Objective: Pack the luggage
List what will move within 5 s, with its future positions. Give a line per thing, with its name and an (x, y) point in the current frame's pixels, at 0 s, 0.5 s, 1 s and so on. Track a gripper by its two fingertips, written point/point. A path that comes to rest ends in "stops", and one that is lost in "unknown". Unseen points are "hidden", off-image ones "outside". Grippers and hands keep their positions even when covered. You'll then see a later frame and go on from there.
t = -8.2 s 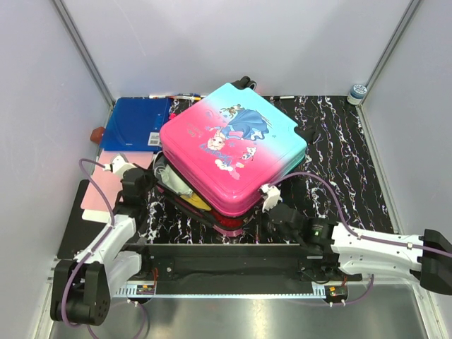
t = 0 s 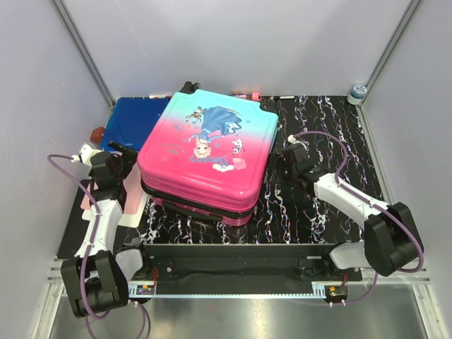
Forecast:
robot's left gripper: (120, 168)/(133, 149) (116, 164)/(129, 144) (112, 164)/(124, 144) (111, 172)/(122, 152) (105, 180)/(115, 159) (118, 182)/(129, 162) (126, 172)/(138, 154) stops
robot's right gripper: (262, 179)/(282, 184) (257, 188)/(278, 192) (252, 197)/(272, 200) (246, 201)/(266, 203) (245, 202)/(266, 203) (251, 209)/(266, 202) (238, 219)/(248, 206) (234, 219)/(241, 210) (235, 219)/(236, 218) (235, 220)/(235, 220) (230, 225)/(230, 225)

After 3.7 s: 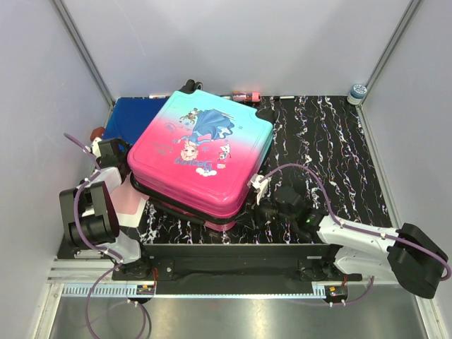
pink and teal suitcase: (200, 156) (200, 156) (200, 156) (200, 156) (200, 156) (199, 156) (205, 155) (215, 153) (229, 153) (240, 154) (245, 155)
robot's left gripper: (126, 171)/(139, 153) (126, 172)/(138, 153) (125, 172)/(137, 153) (125, 172)/(136, 153) (124, 172)/(135, 153) (124, 173)/(133, 153) (122, 171)/(131, 152) (133, 169)/(144, 151) (156, 171)/(168, 154) (167, 171)/(180, 155) (171, 171)/(184, 155)
robot's right gripper: (235, 219)/(239, 213) (235, 219)/(235, 219) (234, 221)/(234, 221) (228, 226)/(228, 226) (221, 228)/(221, 228) (214, 228)/(214, 228) (206, 226)/(206, 226) (213, 218)/(213, 218) (238, 218)/(238, 218) (236, 218)/(236, 218) (225, 217)/(225, 217)

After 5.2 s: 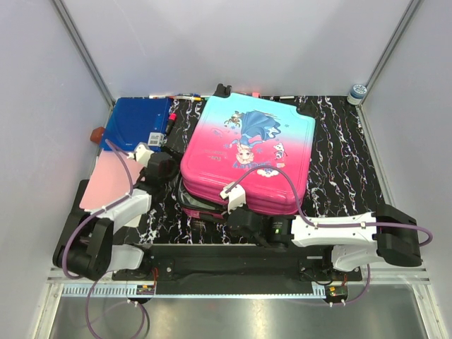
pink and teal suitcase: (246, 155) (245, 155) (244, 155) (244, 155) (244, 154) (248, 153) (251, 153) (262, 154) (270, 155) stops
robot's left gripper: (169, 171)/(183, 155) (158, 171)/(174, 156) (153, 183)/(169, 168) (162, 188)/(178, 173) (167, 188)/(181, 172) (170, 188)/(185, 173) (171, 189)/(186, 173) (179, 192)/(194, 177) (189, 194)/(205, 180) (190, 198)/(205, 184) (183, 203)/(199, 189)
robot's right gripper: (225, 217)/(225, 217) (225, 217)/(225, 217) (225, 217)/(225, 217) (216, 217)/(216, 217) (202, 218)/(202, 218) (198, 217)/(198, 217) (198, 217)/(198, 217) (205, 218)/(205, 218) (218, 221)/(218, 221) stops

